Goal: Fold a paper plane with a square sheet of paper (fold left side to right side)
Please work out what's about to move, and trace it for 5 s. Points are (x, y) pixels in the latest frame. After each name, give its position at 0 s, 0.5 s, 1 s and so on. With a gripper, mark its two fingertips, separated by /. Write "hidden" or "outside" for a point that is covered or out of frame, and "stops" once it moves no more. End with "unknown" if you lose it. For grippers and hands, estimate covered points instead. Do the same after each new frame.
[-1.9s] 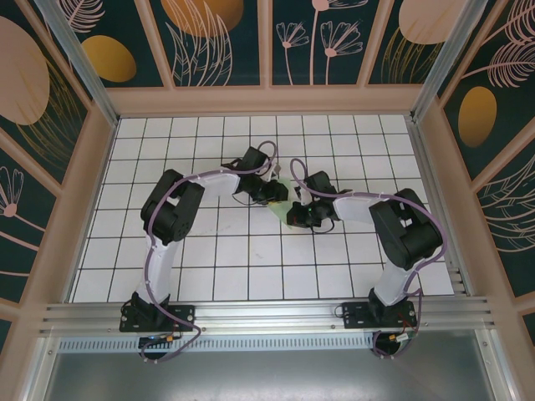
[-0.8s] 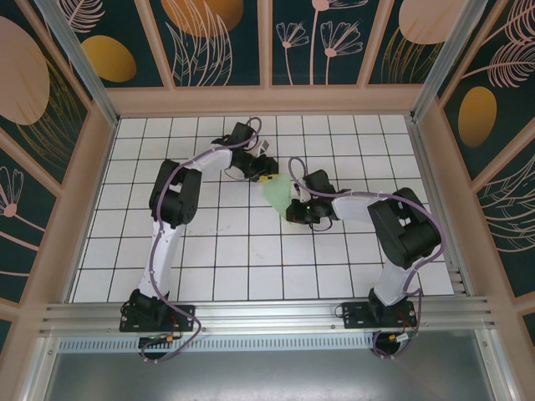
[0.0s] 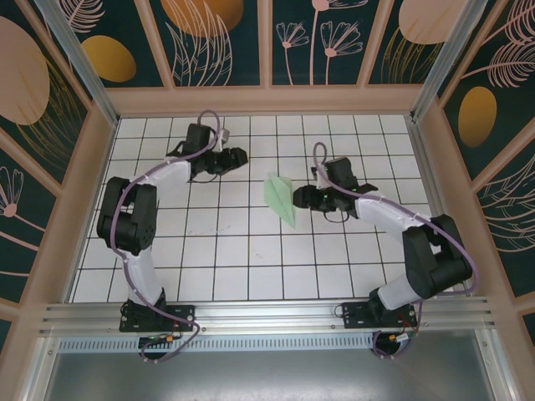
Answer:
light green folded paper: (282, 197) (282, 197) (282, 198) (283, 199) (284, 169) (287, 156) (288, 156) (293, 155) (296, 163) (291, 191) (287, 200)
robot's left gripper: (238, 165)/(247, 160) (265, 187)/(273, 182) (272, 184)/(280, 180) (279, 181)/(281, 179) (281, 149)/(281, 149) (283, 132)/(283, 132) (283, 135)/(284, 134) (263, 138)/(274, 134) (203, 148)/(221, 146) (185, 157)/(206, 153) (198, 164)/(218, 159)
robot's right gripper: (294, 200)/(305, 202) (306, 202)/(318, 205) (312, 205)/(324, 208) (308, 205)/(324, 211) (309, 190)/(319, 198) (295, 182)/(298, 183) (291, 177)/(292, 178) (296, 177)/(297, 177) (300, 180)/(303, 179) (295, 208)/(297, 206) (281, 223)/(298, 212)

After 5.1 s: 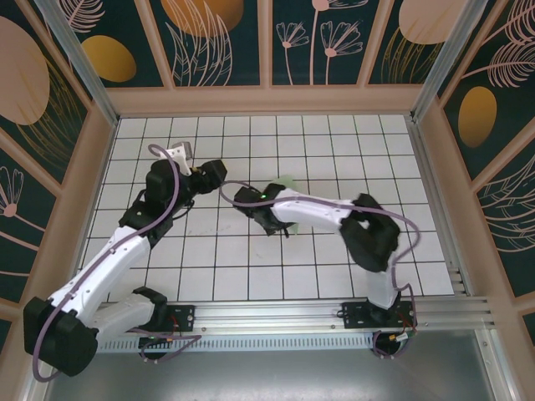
light green folded paper: (287, 200) (287, 200) (287, 201) (289, 205) (289, 216) (290, 216) (287, 216) (282, 217) stops
robot's left gripper: (203, 169)/(222, 163) (252, 195)/(266, 189) (270, 192)/(279, 189) (278, 193)/(278, 192) (280, 202)/(280, 202) (281, 201)/(282, 201) (265, 194)/(273, 195) (261, 206)/(272, 211) (277, 225)/(292, 234) (276, 227)/(289, 235) (275, 230)/(284, 236)
robot's right gripper: (279, 222)/(300, 210) (309, 193)/(333, 199) (318, 188)/(336, 194) (308, 190)/(321, 194) (298, 188)/(307, 190) (297, 195)/(302, 197) (300, 198)/(300, 198) (295, 198)/(295, 198) (293, 200)/(294, 201) stops

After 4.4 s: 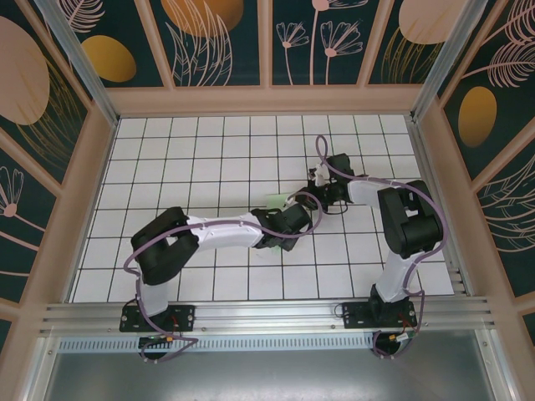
light green folded paper: (281, 218) (282, 217) (283, 216) (284, 215) (284, 212) (284, 211) (284, 211) (285, 209) (288, 204) stops
robot's left gripper: (277, 227)/(290, 236) (275, 230)/(285, 236) (278, 232)/(282, 235) (282, 233)/(283, 233) (287, 223)/(288, 223) (288, 222)/(288, 222) (281, 225)/(282, 225) (286, 221)/(286, 221) (285, 215)/(285, 215) stops
robot's right gripper: (293, 203)/(293, 203) (293, 204)/(293, 204) (293, 203)/(294, 204) (305, 181)/(315, 187) (315, 203)/(325, 210) (303, 207)/(313, 213) (293, 208)/(303, 214) (293, 206)/(302, 211) (294, 199)/(303, 206) (292, 201)/(301, 208) (291, 200)/(299, 205)

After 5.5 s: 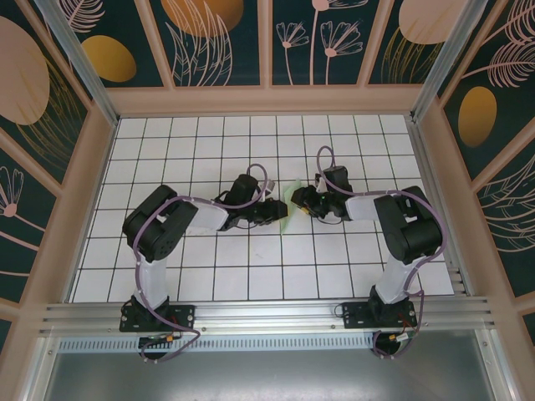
robot's left gripper: (285, 215)/(289, 213) (275, 201)/(281, 198) (278, 197)/(285, 193) (281, 200)/(285, 198) (285, 197)/(285, 196) stops
robot's right gripper: (292, 200)/(299, 206) (292, 200)/(299, 206) (292, 200)/(299, 206) (291, 200)/(299, 206) (291, 200)/(298, 206) (291, 200)/(299, 206) (291, 201)/(299, 206) (302, 197)/(308, 202) (294, 179)/(299, 183) (288, 180)/(293, 184) (290, 184)/(296, 188)

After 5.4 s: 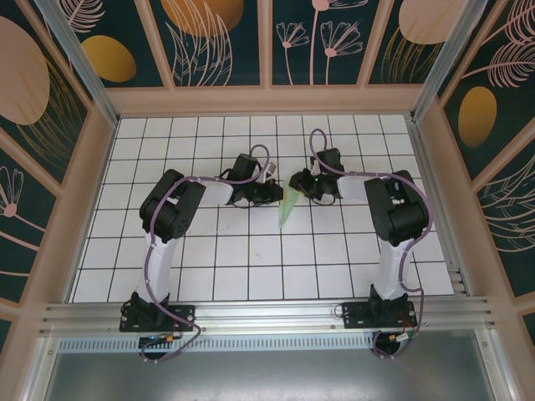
robot's left gripper: (283, 196)/(284, 196) (267, 193)/(273, 191) (291, 203)/(297, 202) (289, 209)/(295, 208) (287, 212)/(294, 212) (287, 214)/(291, 213) stops
robot's right gripper: (291, 185)/(296, 189) (291, 185)/(297, 189) (291, 185)/(297, 189) (291, 185)/(297, 189) (291, 185)/(297, 189) (300, 180)/(303, 182) (291, 196)/(292, 197) (290, 199)/(290, 199) (297, 193)/(297, 193) (300, 183)/(301, 183) (318, 169)/(320, 170)

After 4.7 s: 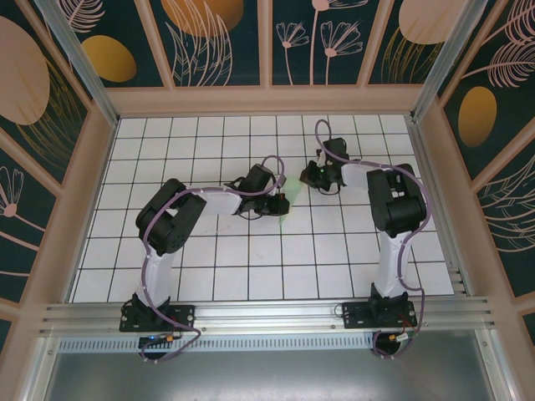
robot's left gripper: (287, 210)/(288, 210) (287, 210)/(288, 210) (287, 210)/(289, 210) (288, 209)/(291, 209) (292, 217)/(294, 217) (290, 219)/(292, 219) (290, 219)/(293, 219) (285, 209)/(289, 209) (285, 215)/(289, 215) (284, 218)/(288, 218) (282, 225)/(285, 226)
robot's right gripper: (302, 179)/(303, 179) (319, 161)/(321, 161) (293, 187)/(294, 188) stops

